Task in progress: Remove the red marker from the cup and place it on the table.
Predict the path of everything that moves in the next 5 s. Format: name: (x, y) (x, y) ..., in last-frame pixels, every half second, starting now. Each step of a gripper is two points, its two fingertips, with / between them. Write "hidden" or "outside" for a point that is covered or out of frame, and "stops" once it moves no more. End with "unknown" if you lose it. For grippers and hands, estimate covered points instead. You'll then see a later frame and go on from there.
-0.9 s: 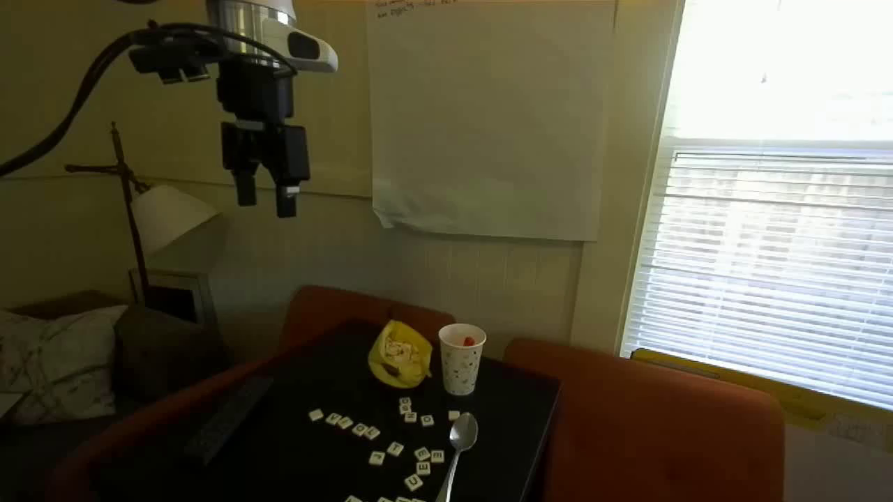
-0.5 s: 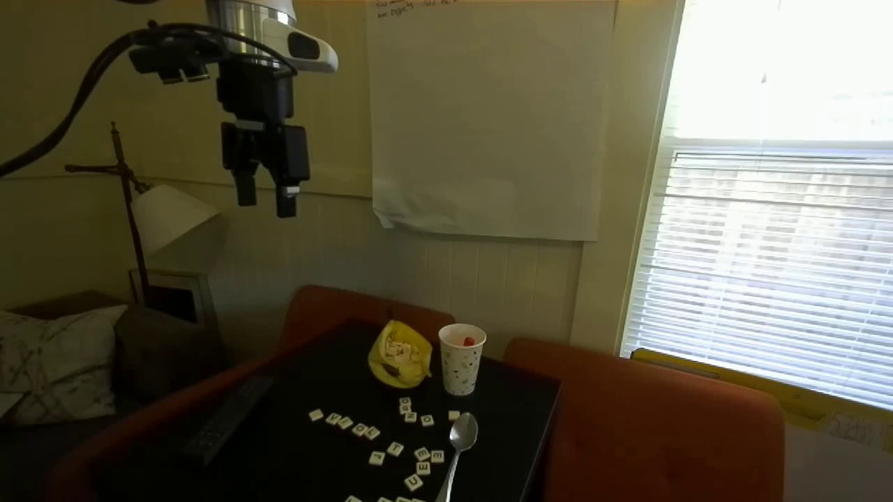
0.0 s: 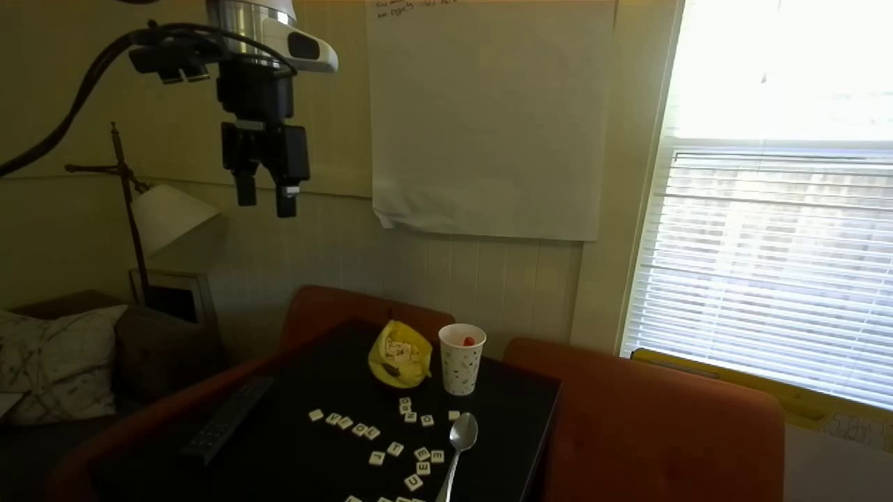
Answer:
gripper: (289, 216)/(253, 206) (304, 220)/(272, 210) (389, 243)/(352, 239) (436, 271)/(388, 271) (443, 284)/(394, 282) (468, 302)/(420, 301) (487, 319)/(440, 320) (500, 320)/(452, 325) (496, 329)/(455, 335) (488, 334)/(453, 339) (487, 337)/(455, 341)

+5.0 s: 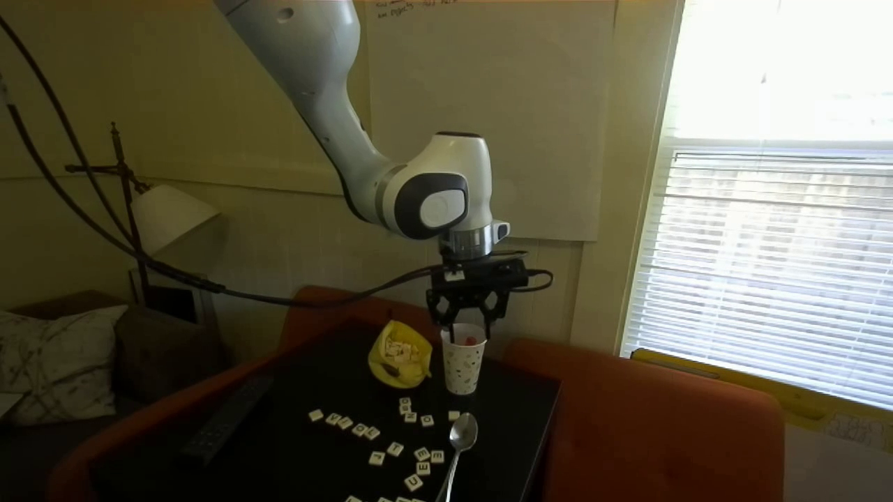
red marker: (466, 361) (468, 360) (471, 359) (478, 341) (487, 300) (499, 303) (512, 345) (504, 372) (497, 391) (497, 399) (498, 400)
gripper: (487, 337)/(455, 341) (484, 337)/(461, 340) (476, 339)/(470, 339) (482, 326)/(478, 326) (489, 283)/(484, 283) (496, 285)/(491, 284) (500, 327)/(496, 326) (493, 364)/(489, 362) (481, 374)/(478, 372) (474, 398)/(471, 396) (489, 388)/(477, 382)

